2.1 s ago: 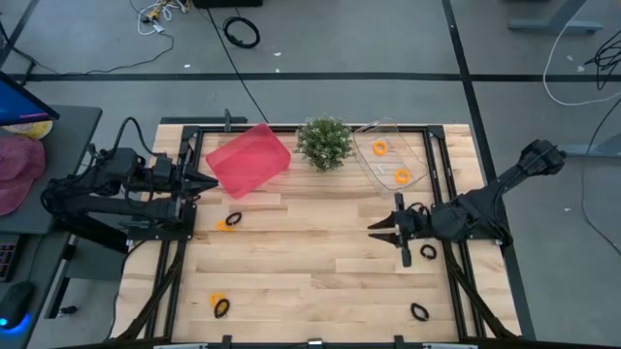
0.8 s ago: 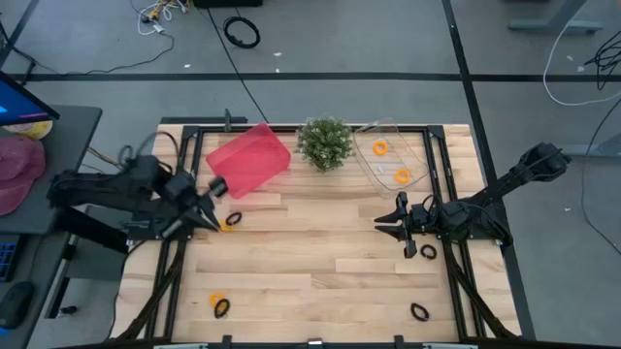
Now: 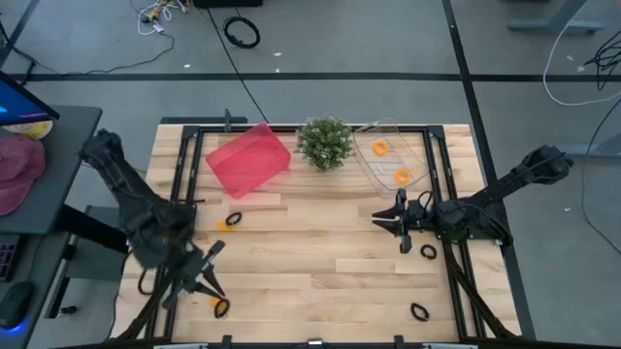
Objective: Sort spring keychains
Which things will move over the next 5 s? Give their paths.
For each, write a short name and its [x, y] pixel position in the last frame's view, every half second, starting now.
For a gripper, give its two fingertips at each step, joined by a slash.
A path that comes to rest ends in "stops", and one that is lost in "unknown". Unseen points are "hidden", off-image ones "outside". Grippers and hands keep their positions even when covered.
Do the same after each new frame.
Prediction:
robot's left gripper: [224, 298]/[222, 300] [216, 296]/[215, 299] [208, 306]/[207, 308] [215, 301]/[215, 303] [213, 286]/[211, 299] [219, 288]/[217, 301] [219, 286]/[217, 299] [217, 287]/[215, 299] [215, 289]/[215, 290] [228, 271]/[228, 271] [255, 247]/[255, 247]

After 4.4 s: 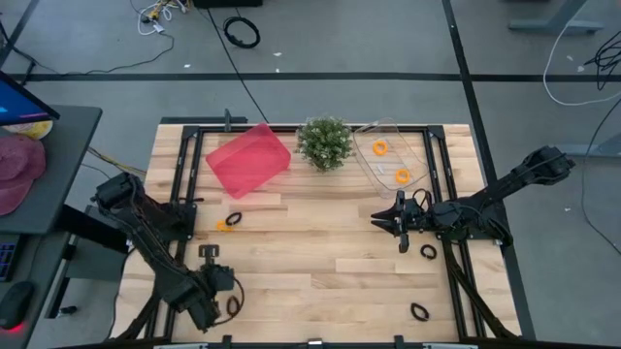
orange spring keychain: hidden hidden [278, 248] [287, 258] [288, 259] [290, 259] [291, 259] [290, 258] [290, 260] [289, 261] [305, 245]
robot's left gripper: [223, 274]/[223, 275] [252, 252]/[252, 252] [274, 242]/[274, 243] [283, 249]/[283, 249] [284, 249]/[285, 250] [287, 250]/[287, 251] [289, 250]/[290, 251] [289, 250]/[290, 251] [289, 254]/[290, 258] [288, 251]/[289, 265] [277, 256]/[279, 270]
robot's right gripper: [371, 222]/[371, 216] [374, 216]/[373, 211] [369, 240]/[366, 233] [330, 262]/[327, 254] [310, 263]/[307, 241] [304, 272]/[299, 251] [293, 283]/[287, 263] [289, 272]/[287, 260] [289, 270]/[289, 268] [290, 269]/[290, 268] [294, 260]/[294, 259]

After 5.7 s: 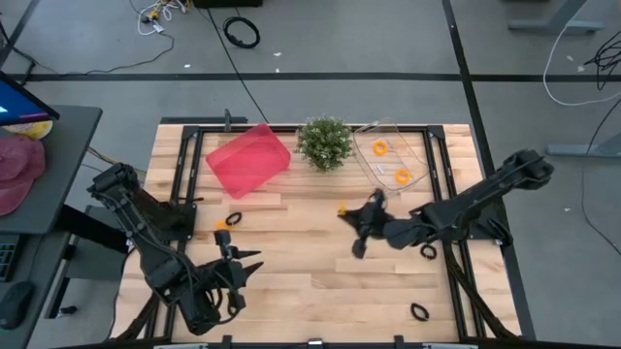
orange spring keychain: [342, 208] [371, 176] [380, 156] [383, 145] [387, 142] [390, 140] [391, 138] [387, 148] [381, 164] [379, 168] hidden
robot's left gripper: [261, 251]/[263, 261] [264, 217]/[267, 226] [257, 181]/[263, 188] [235, 168]/[241, 175] [244, 181]/[249, 189] [245, 182]/[249, 190] [245, 182]/[249, 190] [245, 182]/[250, 190] [246, 188]/[251, 195] [224, 202]/[229, 208] [221, 221]/[225, 227]
robot's right gripper: [338, 214]/[338, 213] [368, 180]/[369, 179] [373, 161]/[374, 160] [376, 150]/[377, 149] [379, 146]/[384, 143] [376, 148]/[388, 140] [380, 151]/[393, 143] [380, 146]/[392, 139] [376, 151]/[386, 144] [373, 154]/[383, 147] [371, 160]/[380, 152]

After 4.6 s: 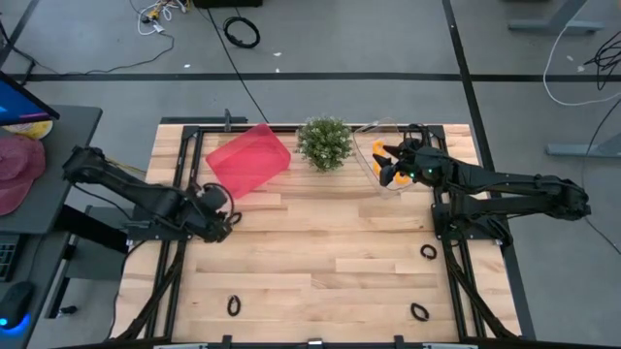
orange spring keychain: hidden [225, 226] hidden hidden hidden hidden hidden hidden [275, 242] [277, 245] [281, 249]
robot's left gripper: [223, 208]/[227, 214] [223, 223]/[228, 228] [221, 227]/[225, 233] [222, 228]/[225, 234] [225, 226]/[228, 233] [224, 227]/[227, 234] [227, 234]/[228, 236] [246, 237]/[246, 237] [270, 243]/[270, 244] [282, 248]/[282, 249] [283, 255]/[283, 256]
robot's right gripper: [373, 155]/[383, 147] [370, 161]/[379, 153] [370, 162]/[379, 154] [370, 162]/[379, 153] [370, 162]/[379, 153] [370, 162]/[379, 153] [370, 162]/[379, 153] [369, 161]/[378, 153] [361, 203]/[357, 188] [350, 229]/[344, 210] [319, 243]/[313, 225]

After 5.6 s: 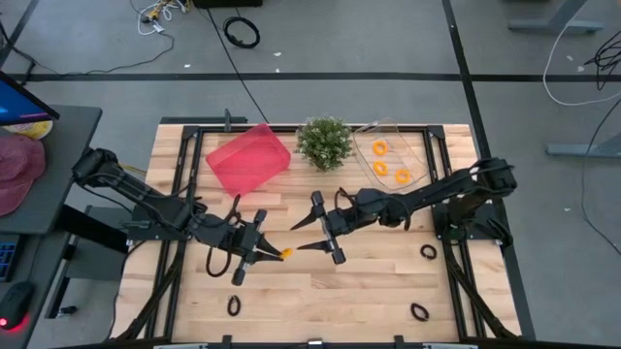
orange spring keychain: [285, 253] [288, 254] [290, 252] [295, 249] [297, 247] [299, 242] [302, 236] [313, 216] [330, 187] [363, 166] [380, 163]
robot's left gripper: [284, 258]/[283, 259] [287, 258]/[287, 259] [288, 257]/[287, 258] [292, 254]/[292, 255] [295, 252]/[295, 254] [294, 256]/[293, 259] [294, 252]/[290, 264] [280, 214]/[282, 227] stops
robot's right gripper: [298, 248]/[291, 230] [299, 255]/[291, 237] [300, 257]/[292, 240] [298, 255]/[291, 239] [296, 249]/[294, 246] [295, 248]/[295, 247] [298, 241]/[298, 239] [311, 214]/[311, 213] [327, 185]/[327, 184] [366, 161]/[367, 160] [386, 151]/[387, 151]

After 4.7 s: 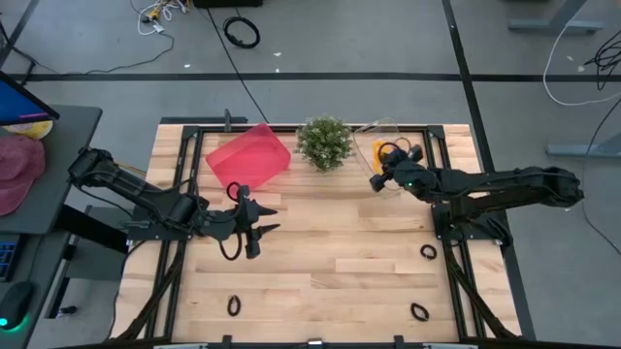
robot's left gripper: [278, 213]/[280, 225] [277, 213]/[279, 225] [277, 212]/[279, 223] [277, 212]/[279, 223] [277, 212]/[279, 224] [277, 200]/[281, 212] [278, 202]/[281, 214] [279, 213]/[281, 225] stops
robot's right gripper: [378, 155]/[379, 154] [386, 151]/[387, 150] [383, 154]/[389, 150] [377, 160]/[387, 153] [371, 170]/[379, 162] [364, 195]/[368, 189] [365, 213]/[367, 206] [370, 236]/[372, 229] [381, 252]/[383, 244] [417, 247]/[426, 242] [422, 252]/[430, 248]

